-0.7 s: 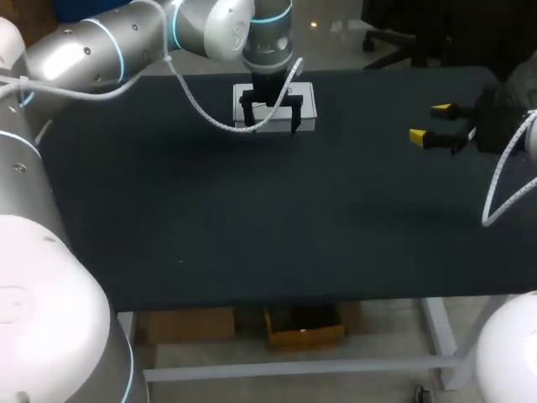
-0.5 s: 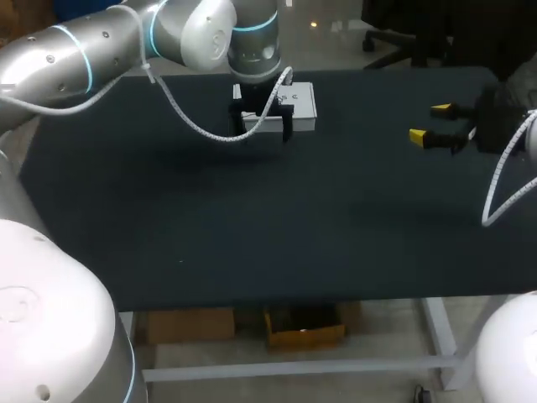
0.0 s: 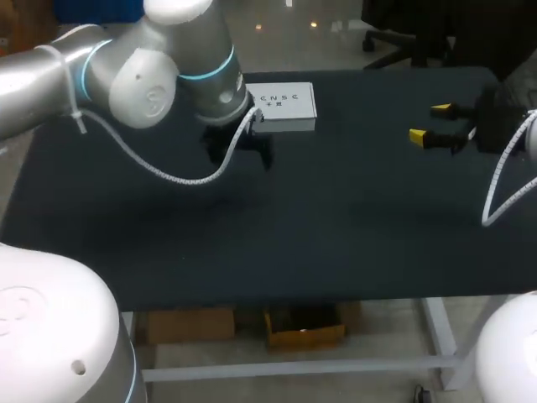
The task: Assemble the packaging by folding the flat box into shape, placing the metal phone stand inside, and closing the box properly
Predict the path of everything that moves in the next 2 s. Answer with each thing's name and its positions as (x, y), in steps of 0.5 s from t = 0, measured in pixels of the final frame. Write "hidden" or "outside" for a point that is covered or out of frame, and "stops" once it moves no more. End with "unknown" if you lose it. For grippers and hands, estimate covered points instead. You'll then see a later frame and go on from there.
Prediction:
robot's left gripper: (244, 163) (228, 164) (227, 168) (228, 162) (217, 153)

